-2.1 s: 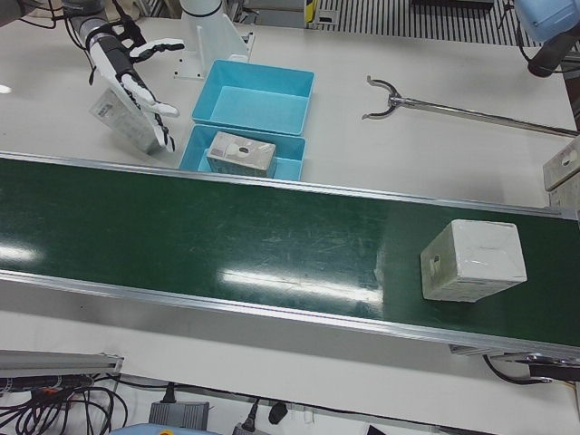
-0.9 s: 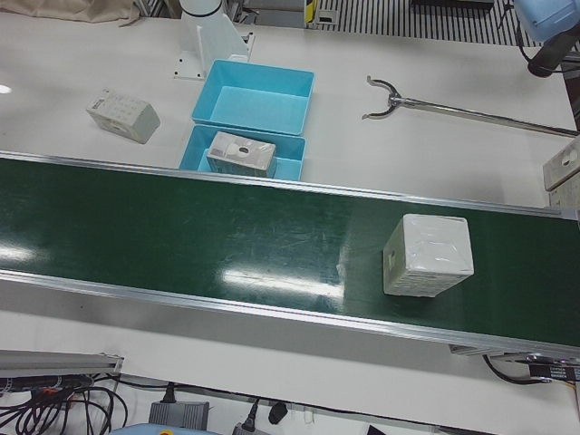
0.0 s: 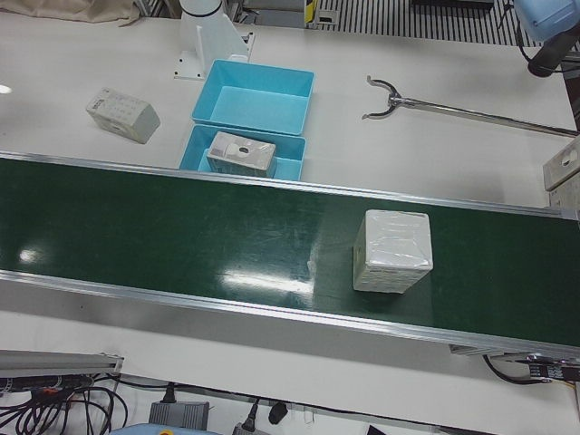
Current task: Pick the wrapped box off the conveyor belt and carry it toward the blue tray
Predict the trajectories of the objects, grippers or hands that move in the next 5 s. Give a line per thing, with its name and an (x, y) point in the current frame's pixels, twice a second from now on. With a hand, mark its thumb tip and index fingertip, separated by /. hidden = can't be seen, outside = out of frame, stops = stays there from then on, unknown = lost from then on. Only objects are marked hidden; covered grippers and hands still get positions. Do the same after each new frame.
white plastic-wrapped box: (391, 251) (372, 249) (353, 247) (333, 245) (313, 242) (293, 240) (273, 238) (255, 236) (237, 234) (219, 232) (201, 230)

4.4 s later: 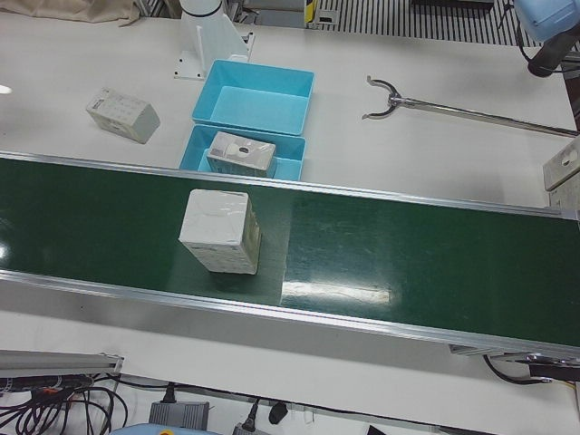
white plastic-wrapped box: (222, 232) (204, 230) (186, 228) (169, 226) (152, 224) (135, 222) (118, 220) (101, 218) (84, 216) (68, 214) (53, 212)

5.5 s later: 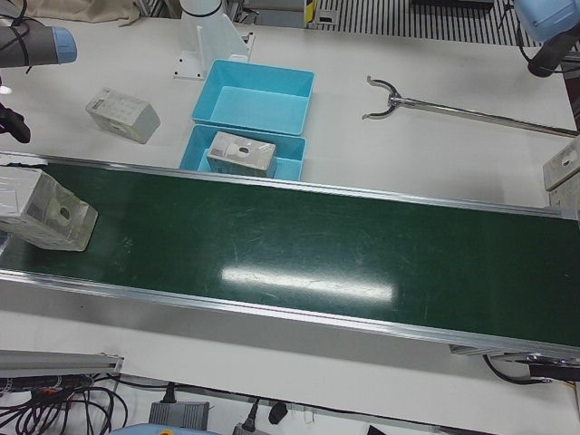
white plastic-wrapped box: (36, 209) (28, 203) (20, 197) (24, 163) (58, 108) (122, 57) (160, 44) (198, 30) (218, 41) (223, 71) (227, 97)
white plastic-wrapped box: (571, 194) (571, 194) (571, 194) hidden hidden (571, 272) (561, 268) (551, 265) (537, 262) (520, 259) (506, 257)
five-fingered robot hand: (47, 164)/(6, 238) (35, 159)/(12, 233) (22, 154)/(18, 229) (19, 124)/(20, 194) (47, 67)/(41, 133) (110, 9)/(97, 71) (142, 5)/(140, 58) (173, 2)/(183, 46) (190, 2)/(202, 50) (197, 4)/(203, 68) (202, 5)/(203, 83)

